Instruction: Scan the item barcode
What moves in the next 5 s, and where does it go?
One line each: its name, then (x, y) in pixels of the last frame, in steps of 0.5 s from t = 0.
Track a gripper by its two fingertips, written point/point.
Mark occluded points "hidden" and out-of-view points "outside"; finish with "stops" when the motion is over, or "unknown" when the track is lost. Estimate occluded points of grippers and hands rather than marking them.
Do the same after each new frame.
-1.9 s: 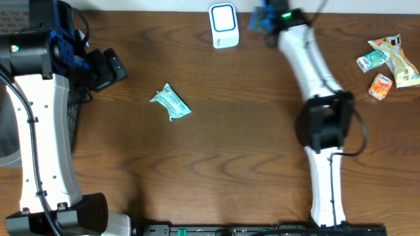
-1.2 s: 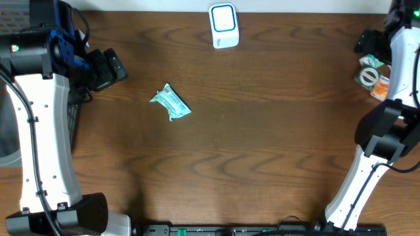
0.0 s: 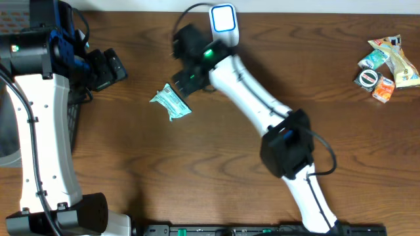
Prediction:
mint green wipes packet: (171, 102) (171, 102) (193, 115) (207, 116) (218, 116) (228, 107) (223, 110) (217, 114) (217, 115) (226, 111) (244, 118)
robot's right gripper: (178, 90)/(198, 80) (169, 108)/(181, 99) (200, 114)/(202, 113) (211, 117)/(227, 105) (218, 116)/(222, 113) (227, 108)/(229, 107) (255, 117)/(259, 119) (218, 109)/(246, 103) (211, 117)/(226, 112) (223, 120)/(227, 119) (241, 120)/(245, 121)

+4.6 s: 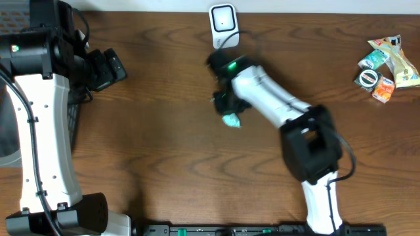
mint green wipes packet: (228, 110) (249, 120) (257, 125) (257, 125) (259, 127) (263, 127) (266, 128) (271, 128) (254, 122) (240, 120) (257, 133)
robot's right gripper: (227, 114)/(230, 114) (245, 125)/(248, 127) (283, 117)/(293, 122) (258, 126)/(258, 126) (261, 128)/(262, 128) (256, 121)/(284, 117) (242, 138)/(264, 129) (264, 132)/(271, 129) (255, 123)/(255, 123) (237, 126)/(237, 126) (272, 133)/(282, 139)

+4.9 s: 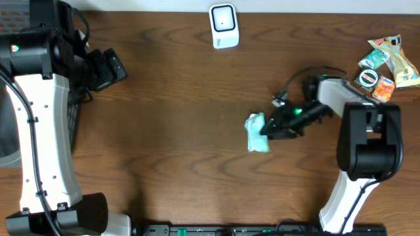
mint green wipes packet: (257, 132) (259, 134) (259, 134) (263, 130) (270, 124) (275, 115) (269, 93) (266, 89) stops
robot's right gripper: (263, 134)/(271, 138) (270, 125)/(287, 131) (261, 142)/(261, 142) (274, 142)/(279, 142) (270, 121)/(271, 121) (280, 129)/(286, 130) (265, 101)/(280, 106) (267, 94)/(273, 99) (268, 103)/(270, 104) (271, 70)/(286, 82) (259, 74)/(277, 93)

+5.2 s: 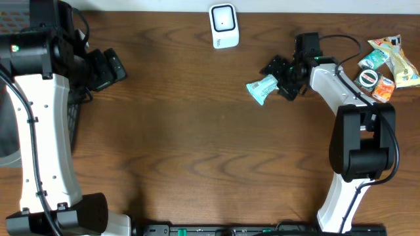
mint green wipes packet: (263, 88) (257, 86) (251, 83) (231, 70) (227, 49) (234, 33) hidden (227, 7) hidden hidden hidden
robot's right gripper: (262, 71)/(278, 90) (260, 80)/(268, 89) (252, 86)/(252, 86) (225, 68)/(225, 68) (222, 64)/(223, 64) (235, 23)/(236, 22) outside (223, 4)/(224, 3) (295, 2)/(295, 2) (381, 47)/(386, 47) (377, 55)/(412, 62)

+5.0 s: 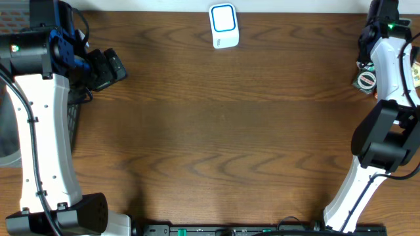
robot's right gripper: (377, 55)/(412, 62) (344, 32)/(388, 41) (307, 106)/(349, 113) (309, 148)/(350, 154) (302, 136)/(342, 139) (302, 127)/(338, 126) (292, 137)/(326, 131) (297, 136)/(333, 132) stops

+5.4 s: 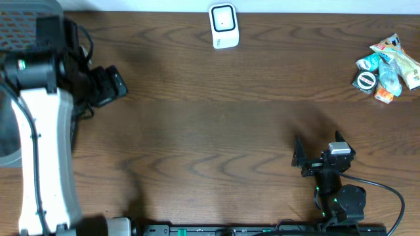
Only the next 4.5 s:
robot's left gripper: (88, 109)/(123, 92) (115, 147)/(149, 147) (116, 152)/(151, 157) (127, 140)/(160, 147) (124, 132)/(158, 137) (120, 133)/(153, 136) (117, 134)/(151, 135) (114, 134)/(148, 134) stops

